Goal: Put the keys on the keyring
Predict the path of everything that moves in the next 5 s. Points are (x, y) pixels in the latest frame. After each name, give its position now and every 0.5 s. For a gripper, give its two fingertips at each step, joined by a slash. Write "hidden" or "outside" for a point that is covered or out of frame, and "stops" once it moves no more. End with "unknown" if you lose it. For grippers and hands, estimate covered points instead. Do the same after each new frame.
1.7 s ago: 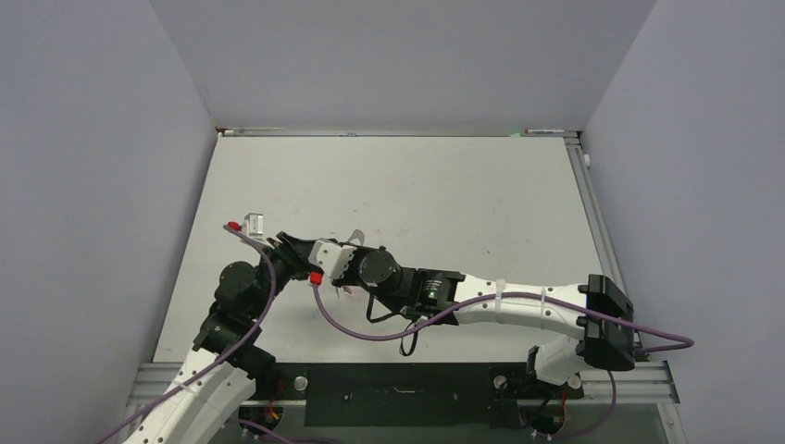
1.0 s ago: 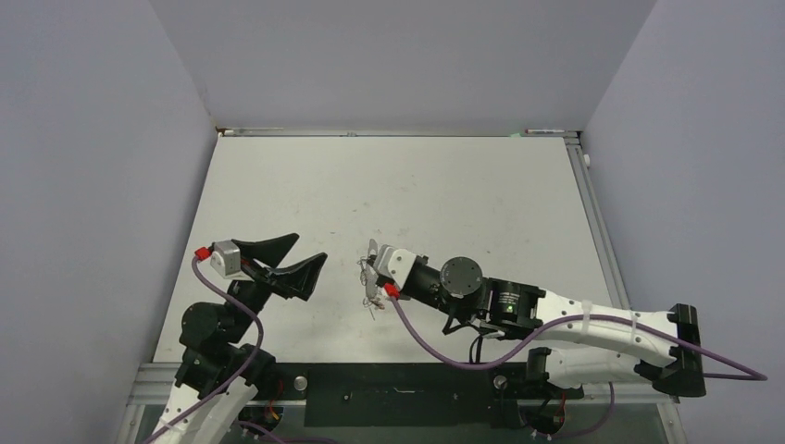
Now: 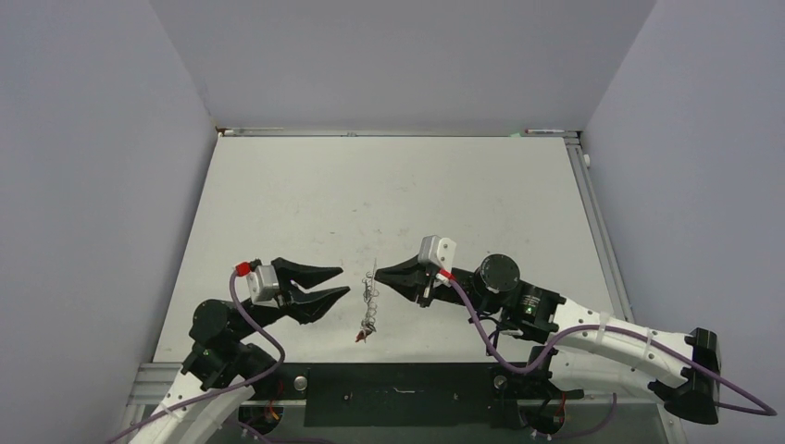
metal keyring holder with keys: (370, 302) (361, 312) stops
robot's left gripper: (342, 269)/(349, 285) (352, 289)/(354, 299) stops
robot's right gripper: (375, 275)/(376, 271) (367, 290)/(367, 286) (361, 294)/(362, 290) (359, 293)/(359, 288) (358, 293)/(359, 289) (357, 295)/(358, 288) (359, 296)/(361, 274) (359, 294)/(360, 265) (355, 296)/(355, 281) stops

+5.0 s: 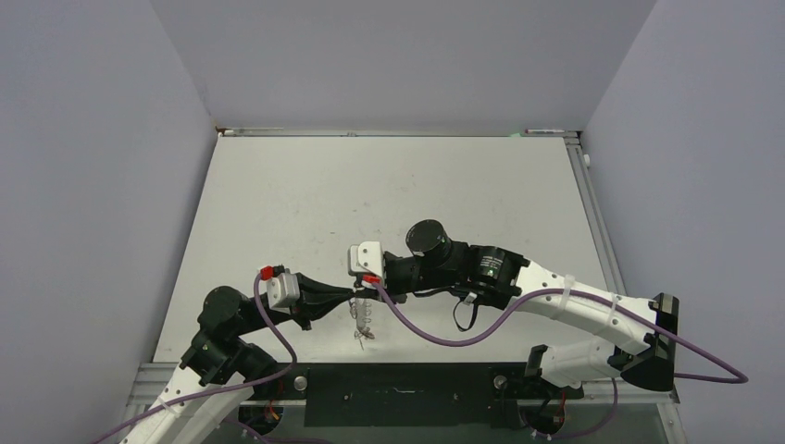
metal keyring holder with keys: (361, 309) (358, 308) (361, 309) (360, 309) (359, 310) (359, 310) (357, 309) (361, 309) (377, 301) (399, 286) (399, 289)
robot's left gripper: (353, 290)/(353, 292) (347, 281)/(352, 297) (345, 284)/(349, 299) (348, 287)/(350, 296) (351, 293)/(351, 295) (348, 293)/(349, 296) (344, 283)/(348, 303) (336, 279)/(344, 304) (328, 258)/(346, 297) (301, 240)/(331, 263) (320, 252)/(339, 275)
robot's right gripper: (354, 295)/(354, 286) (354, 292)/(354, 288) (358, 290)/(358, 285) (357, 294)/(357, 289) (356, 295)/(355, 291) (356, 294)/(355, 289) (352, 292)/(352, 287) (355, 296)/(355, 291) (372, 287)/(373, 282) (398, 264)/(401, 261) (403, 272)/(405, 268)

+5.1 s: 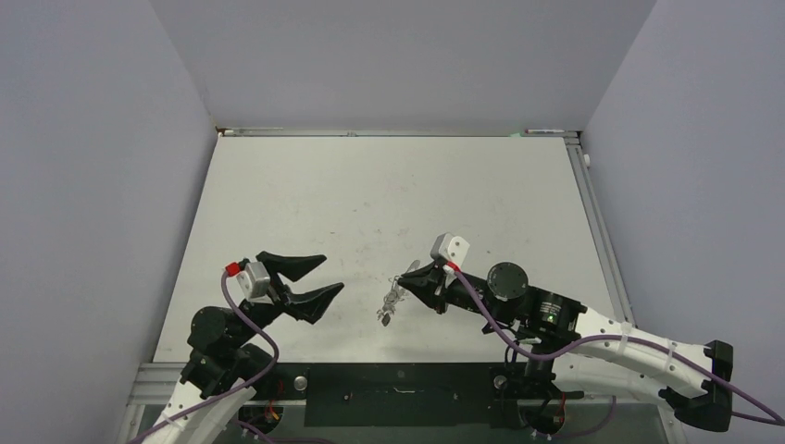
metal keyring holder with keys: (396, 293) (384, 329) (373, 324) (369, 323) (364, 330) (364, 322) stops
robot's left gripper: (325, 256)/(342, 281) (341, 281)/(346, 309) (348, 287)/(351, 310) (353, 293)/(355, 310) (355, 296)/(356, 310) (352, 298)/(353, 312) (354, 300)/(355, 308) stops
robot's right gripper: (398, 281)/(399, 277) (381, 313)/(381, 309) (369, 315)/(369, 310) (365, 313)/(365, 309) (360, 318)/(360, 313) (359, 309)/(359, 305) (356, 311)/(357, 306) (356, 311)/(356, 306) (355, 312)/(355, 305) (359, 318)/(361, 293) (360, 314)/(360, 298)

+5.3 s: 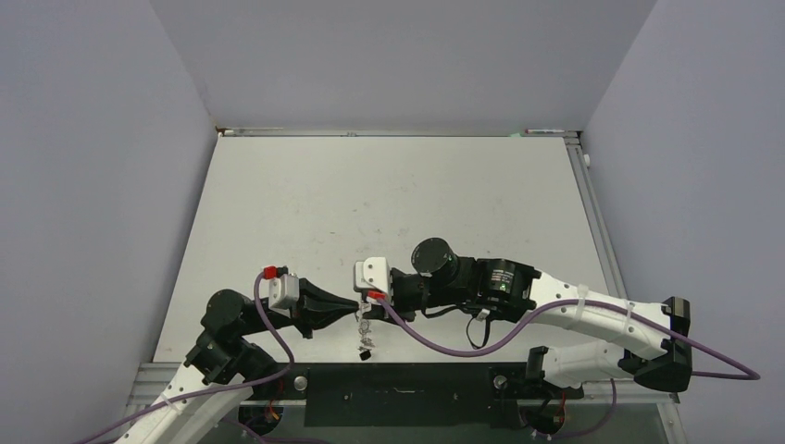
robot's left gripper: (358, 303)/(359, 305) (358, 303)/(359, 306) (358, 303)/(359, 306) (359, 303)/(359, 306) (358, 303)/(359, 306) (358, 304)/(359, 306) (357, 299)/(358, 307) (346, 289)/(351, 315) (353, 299)/(354, 310) stops

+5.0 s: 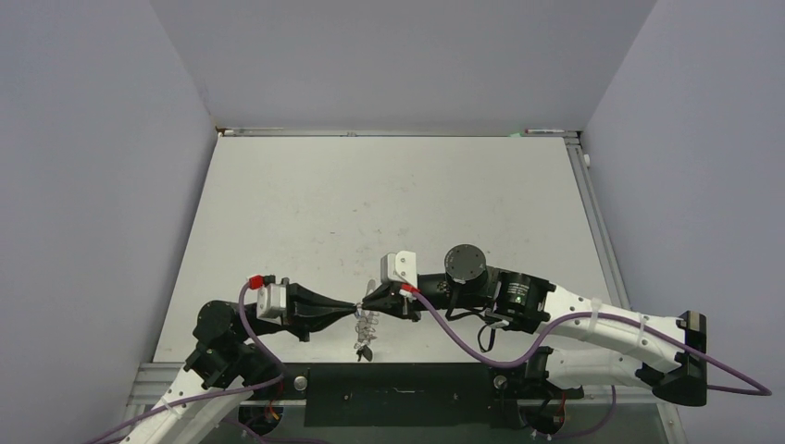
robot's left gripper: (355, 305)/(356, 308) (355, 304)/(355, 307) (351, 290)/(355, 317) (326, 258)/(346, 300) (324, 255)/(346, 293) (330, 259)/(350, 298) (343, 278)/(351, 310) (350, 293)/(352, 313) stops
robot's right gripper: (362, 306)/(362, 301) (366, 302)/(366, 298) (366, 299)/(366, 295) (374, 296)/(375, 291) (374, 294)/(375, 290) (367, 297)/(368, 293) (366, 309)/(366, 304) (365, 311)/(366, 307) (364, 307)/(364, 303) stops

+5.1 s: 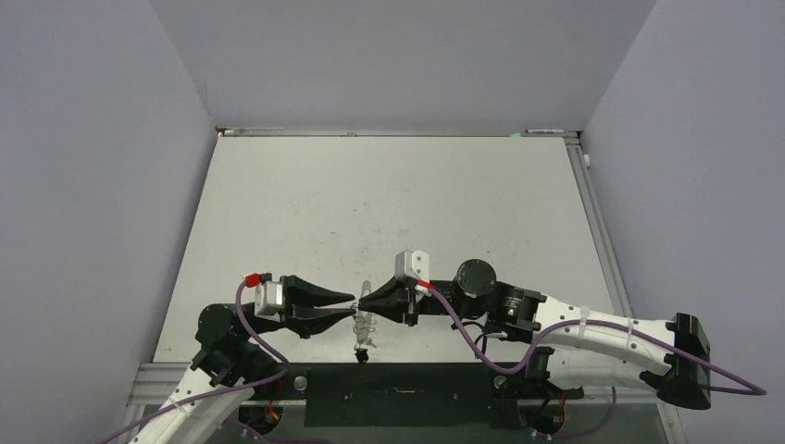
robot's right gripper: (359, 305)/(359, 301) (356, 306)/(356, 302) (355, 308)/(356, 298) (360, 301)/(361, 281) (362, 311)/(361, 296) stops

